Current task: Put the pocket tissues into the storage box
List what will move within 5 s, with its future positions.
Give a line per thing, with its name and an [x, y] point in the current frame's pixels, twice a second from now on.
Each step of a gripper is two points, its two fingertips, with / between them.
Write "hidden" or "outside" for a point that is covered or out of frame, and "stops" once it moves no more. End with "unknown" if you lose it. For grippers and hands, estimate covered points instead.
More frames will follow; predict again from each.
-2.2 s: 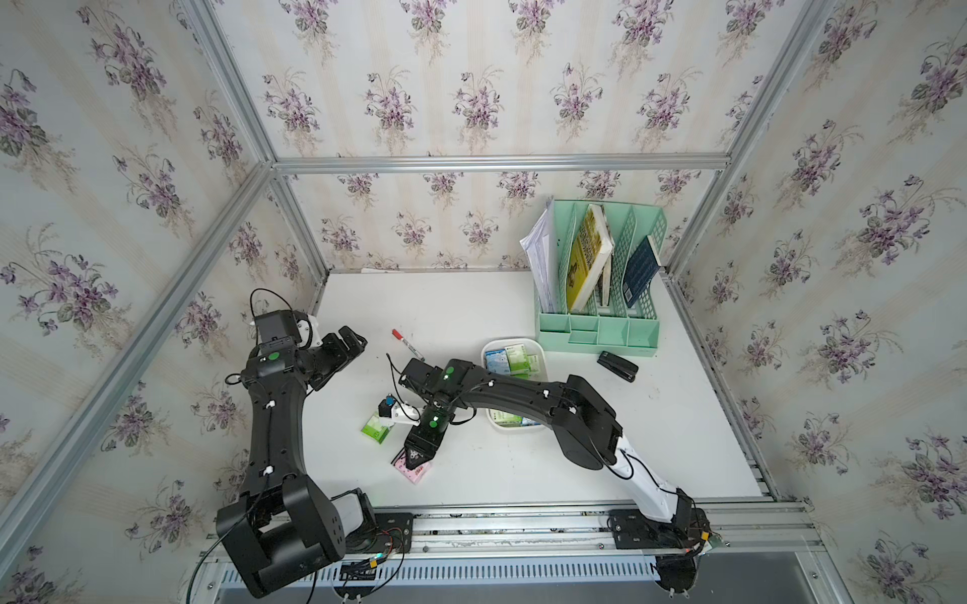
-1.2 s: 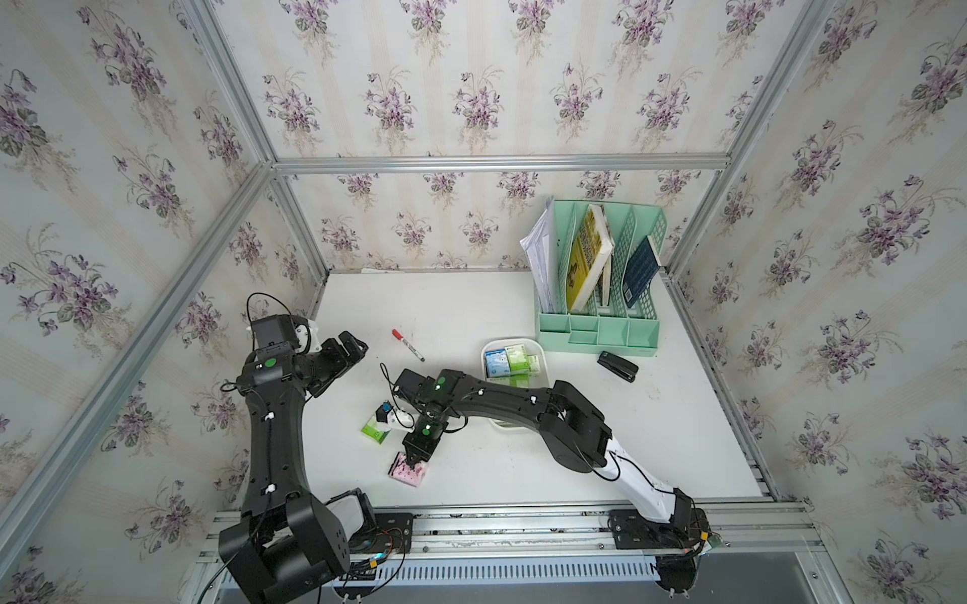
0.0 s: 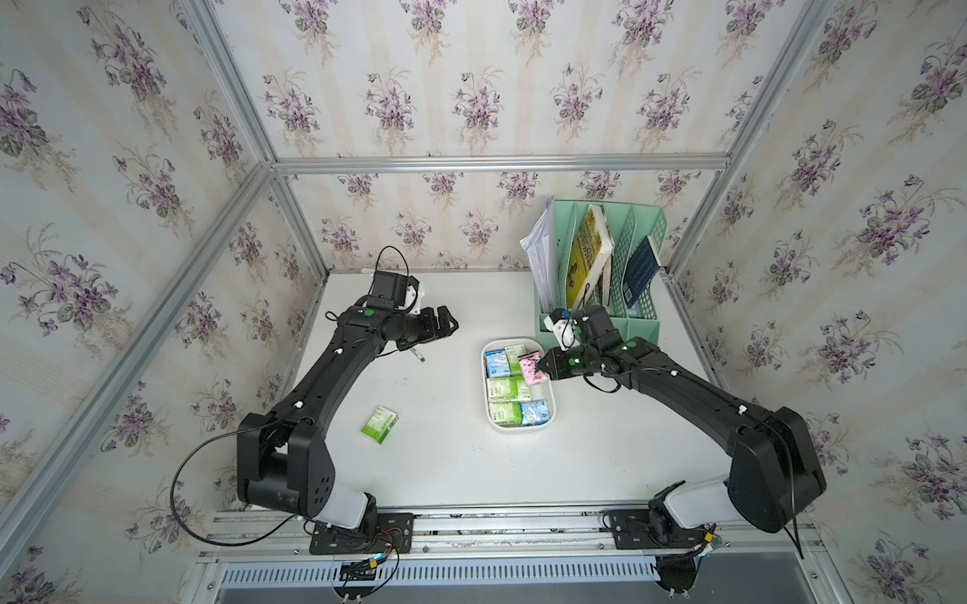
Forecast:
pink tissue pack: [533, 367] [538, 379] [531, 383] [527, 382] [525, 383] [521, 382] [521, 382] [521, 382] [521, 382] hidden [521, 382]
robot's left gripper: [425, 335]/[457, 325] [430, 330]/[462, 321] [427, 330]/[460, 321] [424, 331]/[457, 320] [437, 326]/[470, 317] [435, 325]/[469, 316] [429, 328]/[463, 318] [368, 347]/[399, 327] [341, 373]/[369, 345] [345, 376]/[373, 349] [336, 373]/[365, 347]
robot's right gripper: [539, 366]/[541, 365] [544, 372]/[546, 372] [538, 376]/[539, 376] [532, 377]/[533, 377] [531, 379]/[532, 379] [522, 375]/[529, 377] [517, 357]/[533, 358] [459, 368]/[476, 357] [395, 398]/[408, 383] [389, 422]/[401, 406] [380, 427]/[391, 413]

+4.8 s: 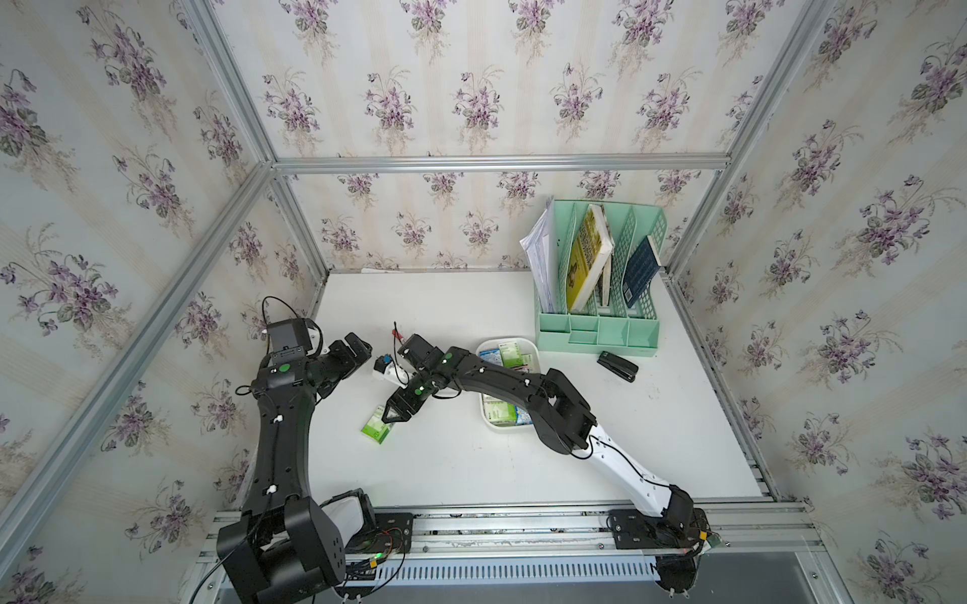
green tissue pack: [379, 424] [382, 422] [409, 393] [499, 381] [510, 395] [506, 404] stops
robot's left gripper: [341, 374]/[369, 347] [333, 374]/[362, 347] [347, 372]/[378, 349] [405, 351]/[437, 338] [414, 342]/[446, 331] [413, 340]/[445, 329] [409, 338]/[443, 328] [406, 338]/[440, 329] [399, 338]/[435, 329] [356, 338]/[397, 330] [343, 366]/[382, 358]
robot's right gripper: [383, 422]/[396, 406] [386, 419]/[387, 419] [414, 377]/[416, 375] [510, 377]/[512, 376] [520, 395]/[522, 395] [507, 396]/[521, 394] [518, 400]/[527, 399] [513, 406]/[519, 405] [505, 391]/[521, 387] [524, 317]/[555, 312] [580, 286]/[618, 287]

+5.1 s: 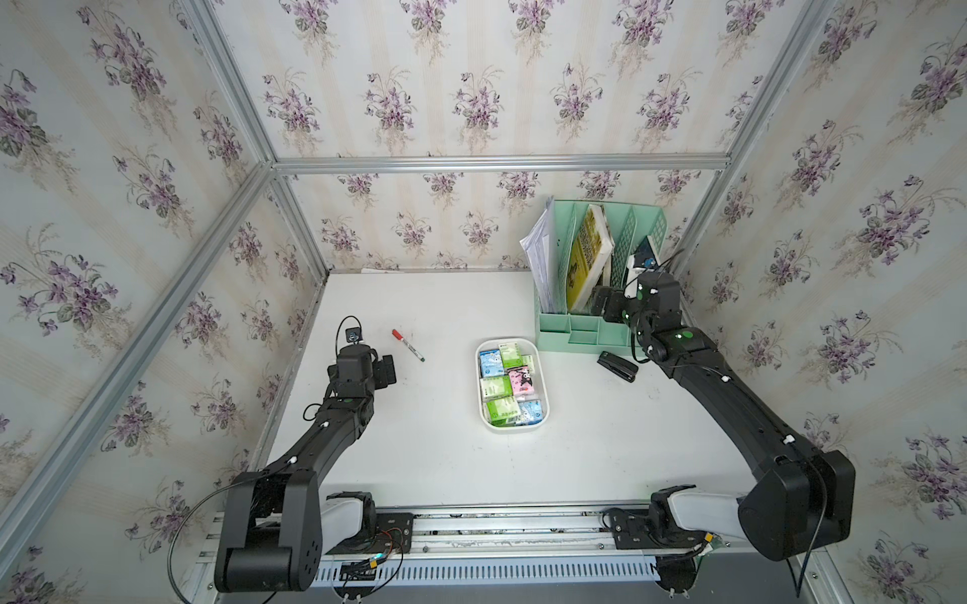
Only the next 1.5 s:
robot's left gripper: [345, 366]/[384, 359] [356, 362]/[393, 358] [360, 352]/[397, 351] [361, 351]/[398, 350]
robot's right gripper: [595, 290]/[634, 294] [617, 332]/[655, 339] [614, 353]/[651, 357] [615, 344]/[653, 348]

